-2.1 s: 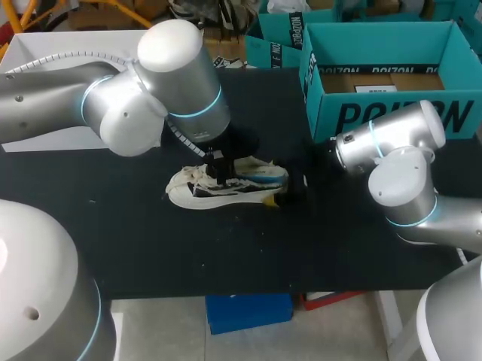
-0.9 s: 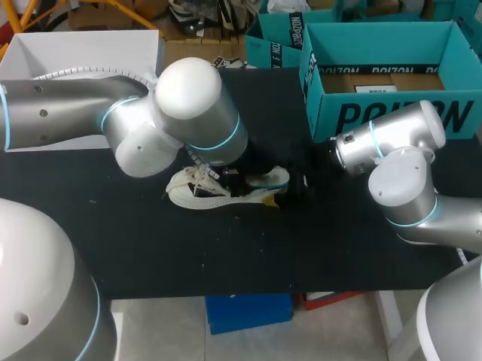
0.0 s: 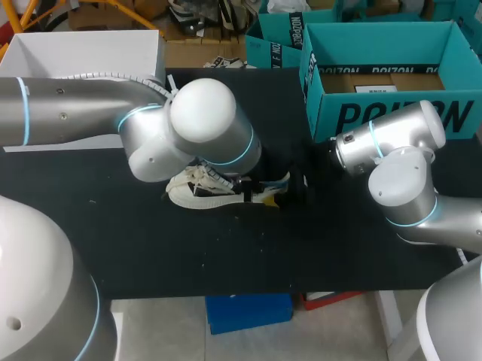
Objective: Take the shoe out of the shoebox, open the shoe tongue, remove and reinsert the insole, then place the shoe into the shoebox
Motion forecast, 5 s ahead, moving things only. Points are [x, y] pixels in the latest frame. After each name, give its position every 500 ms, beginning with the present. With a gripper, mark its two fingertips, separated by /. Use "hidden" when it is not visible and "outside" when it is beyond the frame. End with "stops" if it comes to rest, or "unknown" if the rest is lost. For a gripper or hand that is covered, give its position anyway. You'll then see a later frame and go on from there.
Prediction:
blue and white insole: [235, 183] [238, 181] [248, 168] [257, 154] [259, 142] [258, 138] [255, 122] [255, 126] [247, 136] [239, 138] [242, 112]
robot's left gripper: [263, 177]/[263, 189] [264, 184]/[264, 186] [265, 176]/[265, 177] [275, 149]/[274, 151] [272, 123]/[271, 124] [268, 123]/[268, 124] [261, 91]/[261, 91] [246, 97]/[246, 98] [233, 110]/[232, 111] [225, 111]/[224, 112] [226, 84]/[225, 85]

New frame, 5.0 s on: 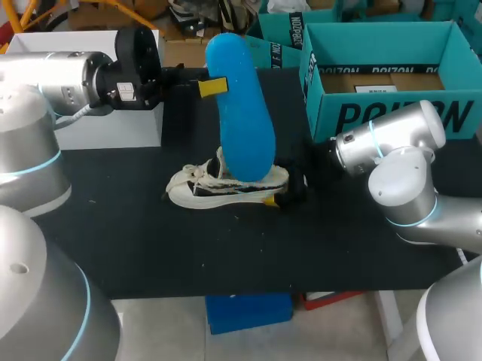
robot's left gripper: [227, 82]/[226, 83] [231, 71]/[230, 72] stops
robot's right gripper: [262, 201]/[262, 176] [262, 201]/[262, 176] [268, 195]/[266, 167] [277, 169]/[270, 144] [265, 163]/[260, 136] [263, 165]/[258, 138] [256, 171]/[252, 143] [250, 171]/[247, 142] [262, 172]/[259, 140] [269, 179]/[268, 147] [274, 184]/[272, 152]

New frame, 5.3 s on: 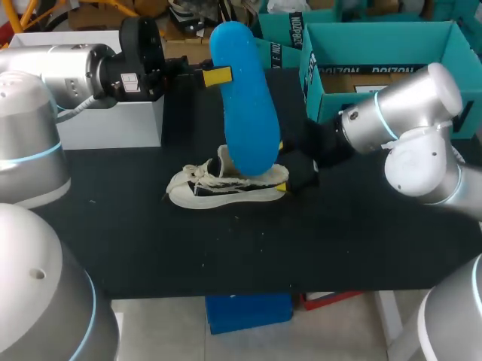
robot's right gripper: [275, 188]/[273, 158] [275, 196]/[275, 166] [275, 199]/[274, 170] [282, 187]/[278, 159] [270, 165]/[265, 139] [254, 159]/[250, 142] [243, 166]/[239, 149] [241, 183]/[239, 165] [244, 175]/[243, 165] [241, 169]/[241, 169] [241, 169]/[241, 169]

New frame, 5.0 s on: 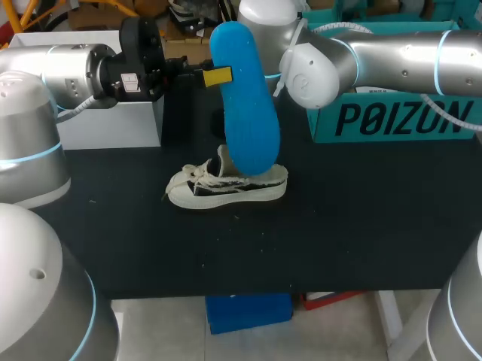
black and white canvas shoe: [227, 183] [235, 169] [243, 156] [247, 150] [245, 156] [243, 162] [246, 169] [247, 171] stops
robot's right gripper: [241, 169]/[241, 169] [250, 162]/[250, 161] [263, 145]/[263, 145] [259, 139]/[259, 139] [256, 152]/[257, 152] [256, 163]/[257, 163] [261, 174]/[261, 174] [257, 178]/[267, 178] [242, 160]/[277, 166] [251, 151]/[283, 163] [256, 134]/[283, 152]

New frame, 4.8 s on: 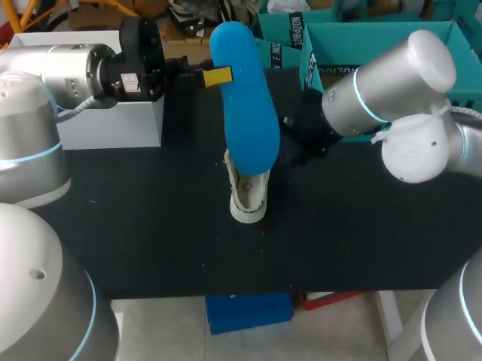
blue and white insole: [247, 102] [247, 102] [247, 102] [247, 100] [248, 98] [248, 94] [241, 115] [225, 180] [221, 200] [225, 190] [233, 166]
robot's left gripper: [231, 71]/[230, 72] [231, 71]/[231, 72] [231, 71]/[230, 72] [231, 71]/[230, 72] [237, 69]/[236, 71] [235, 88]/[235, 90] [243, 115]/[242, 118] [209, 204]/[209, 205] [207, 231]/[207, 232] [213, 218]/[213, 219] [227, 188]/[227, 188]
robot's right gripper: [252, 148]/[282, 162] [264, 129]/[287, 151] [271, 119]/[285, 144] [277, 111]/[287, 137] [276, 106]/[287, 133] stops

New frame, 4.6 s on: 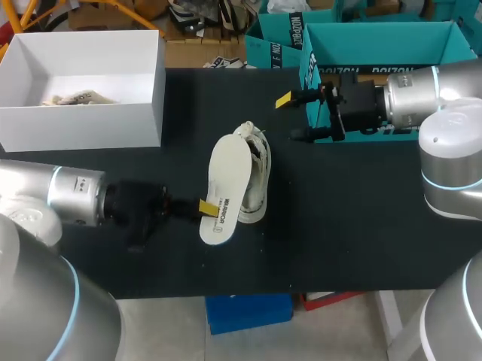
blue and white insole: [227, 187] [234, 161] [239, 145] stops
robot's left gripper: [216, 214]/[216, 215] [228, 180]/[228, 181] [232, 169]/[232, 170] [232, 169]/[232, 170] [232, 169]/[232, 170] [232, 169]/[232, 170] [233, 168]/[232, 172] [220, 153]/[207, 177] [238, 127]/[211, 149] [245, 133]/[205, 140] [258, 129]/[213, 127]
robot's right gripper: [276, 107]/[287, 133] [276, 107]/[287, 133] [276, 107]/[287, 134] [264, 120]/[272, 144] [247, 123]/[255, 147] [235, 129]/[242, 148] [237, 143]/[238, 145] stops

